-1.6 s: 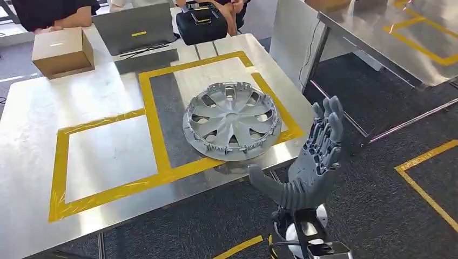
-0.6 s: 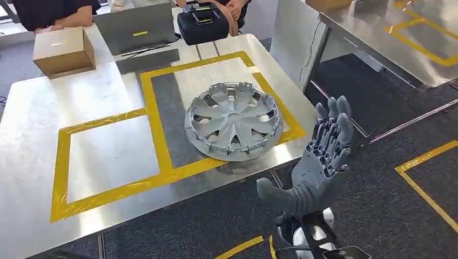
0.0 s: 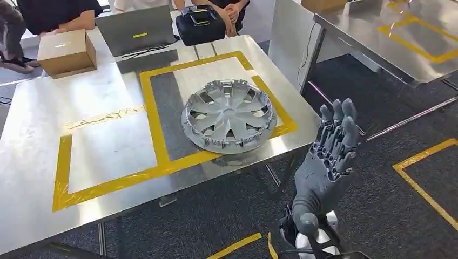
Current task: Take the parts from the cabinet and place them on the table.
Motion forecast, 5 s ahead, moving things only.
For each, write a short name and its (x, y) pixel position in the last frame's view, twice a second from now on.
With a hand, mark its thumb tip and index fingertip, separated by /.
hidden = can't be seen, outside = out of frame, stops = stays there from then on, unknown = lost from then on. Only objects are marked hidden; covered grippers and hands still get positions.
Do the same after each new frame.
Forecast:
right robot hand: (308, 221)/(348, 119) (320, 226)/(350, 122) (332, 230)/(351, 125) (333, 231)/(352, 127) (336, 231)/(358, 127) (336, 229)/(358, 124) (337, 221)/(356, 120) (331, 211)/(344, 117) (310, 176)/(324, 127) outside outside

